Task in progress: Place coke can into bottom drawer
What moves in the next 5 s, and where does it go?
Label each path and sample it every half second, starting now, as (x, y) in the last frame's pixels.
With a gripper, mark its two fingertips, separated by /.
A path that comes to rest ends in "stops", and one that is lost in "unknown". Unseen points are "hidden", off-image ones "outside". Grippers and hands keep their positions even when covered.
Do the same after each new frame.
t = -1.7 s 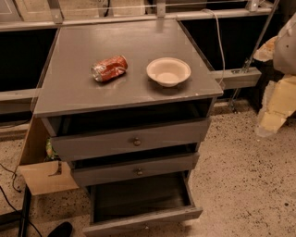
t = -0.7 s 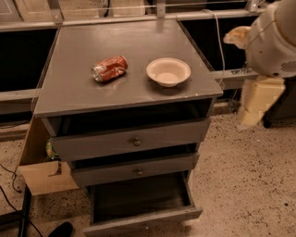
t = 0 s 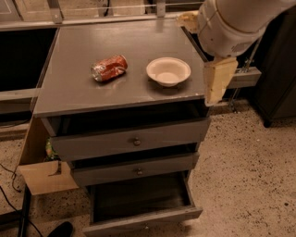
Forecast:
robot gripper with yellow fingers: (211, 104)/(177, 21) (182, 87)/(145, 9) (157, 77)/(117, 6) (143, 73)/(100, 8) (147, 71)/(103, 10) (151, 66)/(107, 13) (152, 62)/(110, 14) (149, 60)/(110, 16) (142, 62)/(104, 21) (134, 66)/(97, 26) (127, 69)/(90, 29)

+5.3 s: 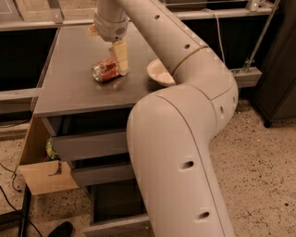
robot gripper with yellow fingers: (124, 74)/(89, 33) (126, 76)/(95, 35) (126, 78)/(97, 36) (126, 79)/(98, 38) (125, 80)/(99, 39) (124, 81)/(99, 41) (123, 82)/(98, 44) (119, 81)/(100, 52) (116, 79)/(102, 56) stops

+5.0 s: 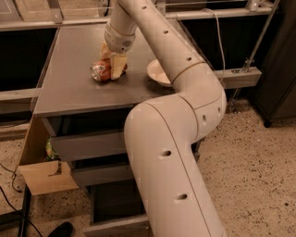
red coke can: (109, 69) (109, 62) (112, 57) (112, 53) (112, 73) (118, 76) (127, 85) (138, 104) (147, 129) (145, 138) (146, 142)
robot gripper with yellow fingers: (115, 79)/(103, 58) (115, 73)/(103, 52) (119, 67)/(107, 44) (118, 65)/(108, 39) (118, 86)/(108, 58) (123, 89)/(113, 62) (132, 98)/(122, 70) (141, 118)/(134, 89) (147, 143)/(143, 115) (145, 152)/(142, 125) (146, 156)/(143, 129)

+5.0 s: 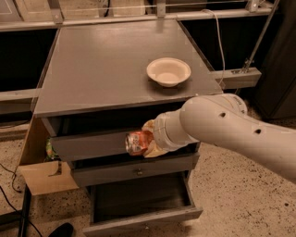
red coke can: (146, 142) (149, 149) (154, 157) (155, 168) (157, 175) (160, 180) (162, 186) (161, 190) stops
robot gripper with yellow fingers: (146, 156)/(143, 129) (149, 162)/(146, 137) (154, 170)/(152, 147) (154, 180)/(152, 157) (156, 186)/(155, 165) (159, 191)/(158, 171) (161, 196)/(160, 176) (160, 201)/(159, 181) stops

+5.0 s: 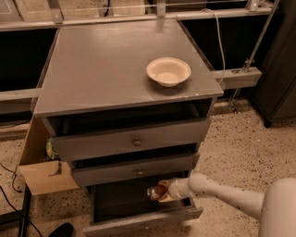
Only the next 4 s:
red coke can: (160, 192) (158, 191) (156, 191) (152, 191) (153, 192) stops
robot gripper with yellow fingers: (160, 201)/(159, 183) (158, 200)/(157, 183) (156, 199)/(155, 182) (153, 199)/(151, 183) (153, 200)/(152, 183) (153, 200)/(152, 183) (153, 200)/(152, 183) (155, 204)/(154, 178) (157, 208)/(155, 174)

